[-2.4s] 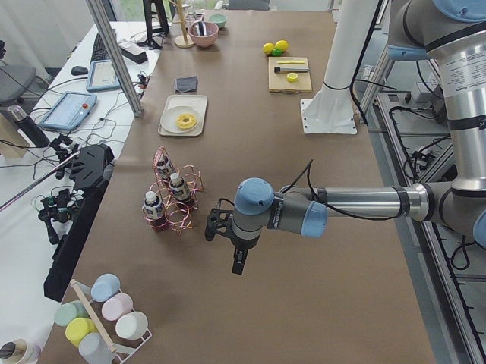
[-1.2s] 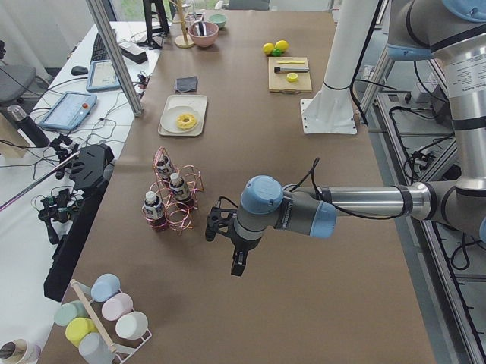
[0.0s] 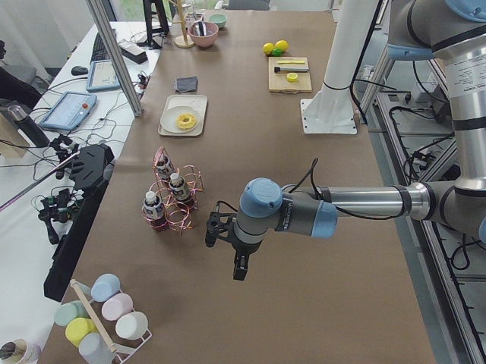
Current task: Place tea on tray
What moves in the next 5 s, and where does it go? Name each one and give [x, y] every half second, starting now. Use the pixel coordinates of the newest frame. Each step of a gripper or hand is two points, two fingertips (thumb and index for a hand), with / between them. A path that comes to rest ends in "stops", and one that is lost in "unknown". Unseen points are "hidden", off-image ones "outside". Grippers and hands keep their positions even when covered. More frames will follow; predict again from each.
hand on the right: outside outside outside [87, 50]/[94, 48] [89, 48]/[96, 44] [92, 46]/[99, 41] [93, 45]/[101, 39] [93, 46]/[101, 40] [92, 48]/[100, 43] [91, 50]/[100, 46] [90, 52]/[99, 47]
robot's left gripper: [236, 276]/[240, 247] [235, 274]/[239, 245] [231, 269]/[236, 241] [228, 271]/[233, 243] [228, 271]/[234, 243] [228, 237]/[233, 212] [219, 198]/[224, 177] [201, 186]/[205, 166] [190, 190]/[196, 171] [179, 187]/[186, 169] [174, 186]/[181, 170]

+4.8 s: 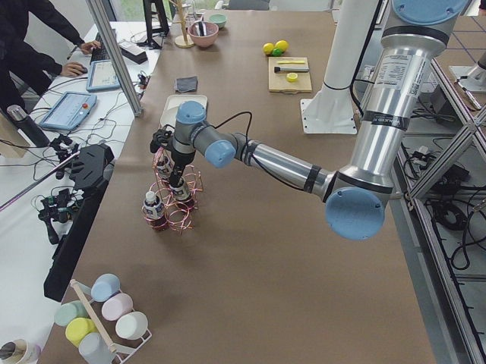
tea bottle with white cap: [181, 190] [181, 190] [180, 189] [179, 185] [180, 175] [180, 166] [195, 150] [216, 132] [230, 118] [237, 109] [244, 99]
hand on the right: [90, 52]/[99, 47] [90, 52]/[99, 47] [90, 52]/[99, 47] [90, 52]/[99, 47] [90, 52]/[99, 47] [90, 52]/[99, 47] [83, 53]/[88, 51] [73, 55]/[72, 57] outside outside outside
robot's left gripper: [175, 187]/[183, 169] [174, 185]/[180, 172] [172, 183]/[175, 177] [170, 178]/[174, 171] [171, 164]/[174, 157] [171, 154]/[174, 147] [187, 138]/[189, 131] [216, 117]/[217, 111] [229, 92]/[229, 87] [239, 81]/[239, 77] [243, 82]/[242, 78]

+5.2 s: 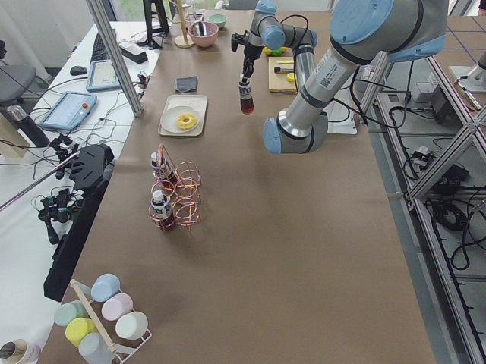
robot's left gripper: [244, 85]/[244, 81] [245, 90]/[245, 86] [245, 93]/[245, 84] [246, 86]/[247, 74] [229, 100]/[236, 89] [213, 117]/[221, 104] [203, 129]/[211, 115] [208, 155]/[213, 137] [207, 187]/[216, 166] [214, 216]/[223, 192] [217, 232]/[226, 207]
robot's right gripper: [245, 1]/outside [245, 1]/outside [245, 1]/outside [245, 0]/outside [244, 0]/outside [241, 1]/outside [237, 1]/outside [236, 4]/outside [236, 8]/[236, 3] [235, 14]/[235, 9] [235, 32]/[235, 26]

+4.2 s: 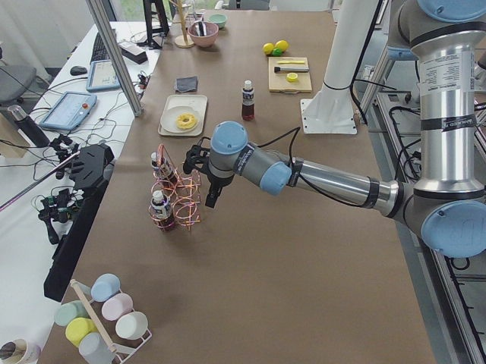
tea bottle with white cap: [248, 102] [248, 102] [248, 102] [248, 102] [248, 102] [248, 102] [248, 102] [248, 102] [248, 101] [248, 101] [233, 90]
robot's left gripper: [211, 204]/[221, 181] [216, 225]/[225, 201] [217, 239]/[225, 213] [218, 247]/[225, 220] [217, 249]/[224, 222] [216, 250]/[223, 223] [216, 252]/[223, 225] stops
robot's right gripper: [236, 10]/[235, 5] [235, 21]/[234, 16] [236, 44]/[237, 38] [245, 61]/[247, 55] [252, 72]/[254, 64] [252, 81]/[253, 72] [247, 87]/[249, 77] [246, 89]/[248, 79] [244, 90]/[245, 82] [245, 88]/[245, 84] [236, 81]/[236, 77]

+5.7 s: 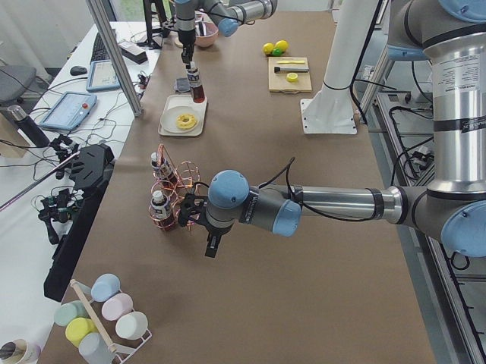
tea bottle with white cap: [195, 83] [190, 84] [185, 85] stops
robot's right gripper: [190, 70]/[191, 66] [178, 72]/[179, 68] [175, 73]/[176, 69] [175, 73]/[176, 69] [176, 75]/[177, 72] [176, 76]/[178, 68] [181, 67]/[184, 58] [209, 45]/[211, 35] [240, 24]/[237, 12] [238, 11]/[235, 2] [233, 7]/outside

